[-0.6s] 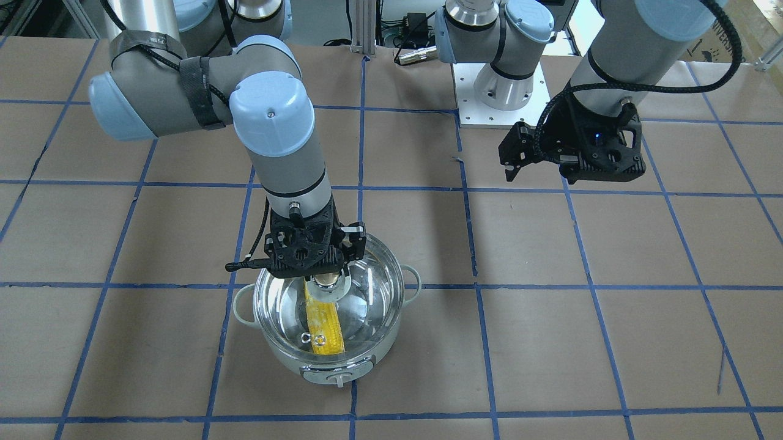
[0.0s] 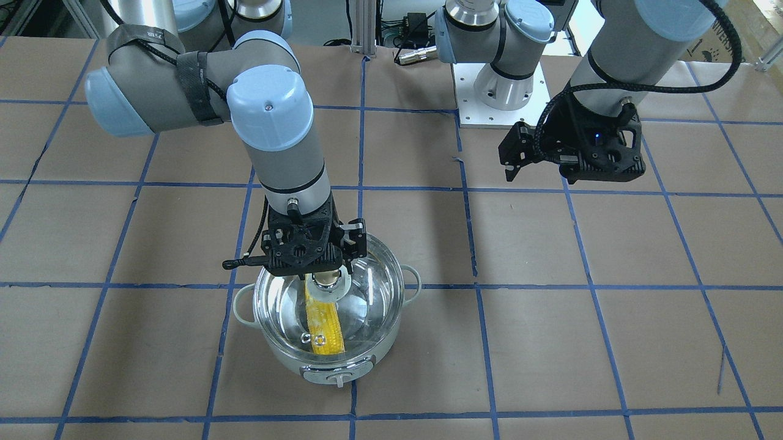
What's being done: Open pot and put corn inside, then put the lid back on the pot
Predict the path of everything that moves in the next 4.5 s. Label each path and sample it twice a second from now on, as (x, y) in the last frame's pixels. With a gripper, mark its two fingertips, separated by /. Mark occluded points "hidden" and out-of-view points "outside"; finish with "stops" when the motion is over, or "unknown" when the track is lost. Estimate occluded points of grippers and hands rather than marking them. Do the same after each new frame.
robot's left gripper: (566, 179)/(510, 177) (567, 180)/(511, 178) (568, 181)/(512, 178) (569, 182)/(513, 179) (569, 182)/(513, 180) (578, 183)/(522, 181) (578, 184)/(523, 182) (580, 183)/(525, 181) (583, 183)/(527, 182) (587, 184)/(531, 183)
robot's right gripper: (347, 270)/(305, 275) (339, 272)/(287, 277) (299, 261)/(241, 262) (257, 233)/(196, 228) (212, 216)/(150, 206) (202, 191)/(147, 180) (208, 186)/(155, 176) (204, 185)/(149, 174) stops

